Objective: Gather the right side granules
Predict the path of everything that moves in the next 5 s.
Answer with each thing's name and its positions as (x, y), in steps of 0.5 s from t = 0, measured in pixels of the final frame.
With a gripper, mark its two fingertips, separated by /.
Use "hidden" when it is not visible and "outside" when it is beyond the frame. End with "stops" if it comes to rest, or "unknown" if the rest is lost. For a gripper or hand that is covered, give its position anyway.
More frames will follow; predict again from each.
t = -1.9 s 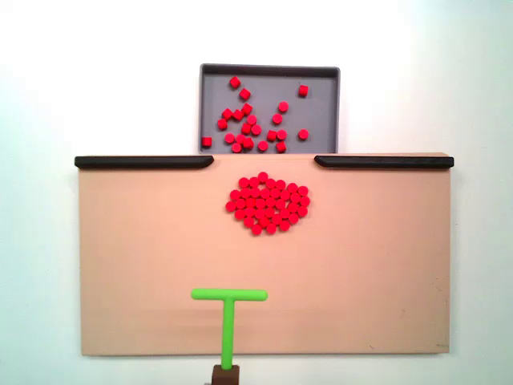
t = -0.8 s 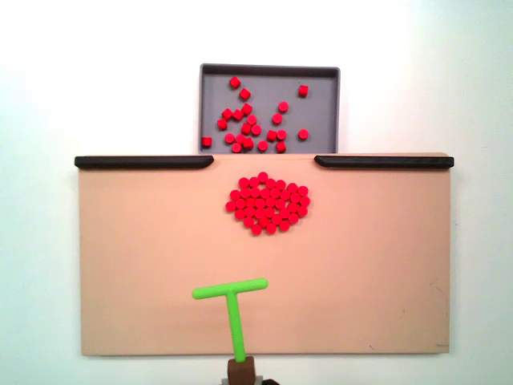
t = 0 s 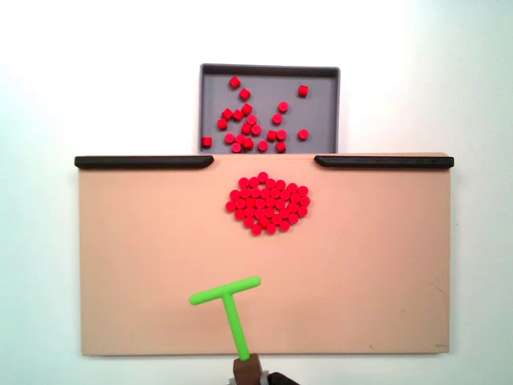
green T-shaped pusher with brown handle: (238, 333) (293, 353) (337, 329) (368, 303) (379, 274) (381, 249) (373, 237) (369, 231) (363, 224) (360, 221) (353, 220)
black robot gripper: (229, 383)/(269, 375) (316, 383)/(338, 373) (362, 365)/(382, 338) (395, 341)/(412, 305) (407, 308)/(423, 272) (410, 281)/(423, 245) (401, 267)/(414, 231) (397, 260)/(409, 224) (390, 250)/(402, 214) (387, 247)/(399, 212) (381, 245)/(392, 210)

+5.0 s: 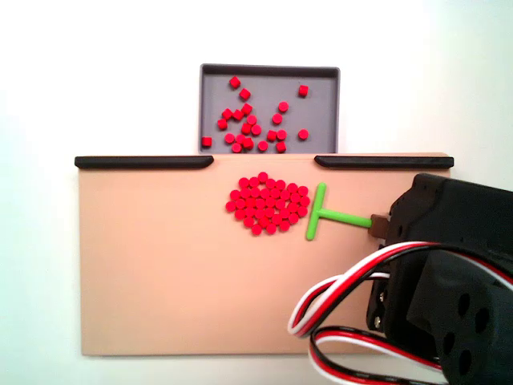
pile of red granules: (269, 204) (267, 203) (265, 203) (262, 202) (258, 201) stops
green T-shaped pusher with brown handle: (353, 220) (347, 219) (341, 217) (335, 215) (329, 212) (331, 215) (353, 234) (332, 261) (282, 295) (243, 322) (249, 321)
black robot gripper: (381, 245)/(392, 210) (375, 244)/(386, 209) (368, 242)/(380, 207) (361, 240)/(373, 205) (354, 237)/(365, 203) (355, 242)/(368, 207) (376, 268)/(395, 232) (345, 300)/(371, 271) (278, 336)/(313, 320) (226, 364)/(268, 359) (230, 362)/(272, 360)

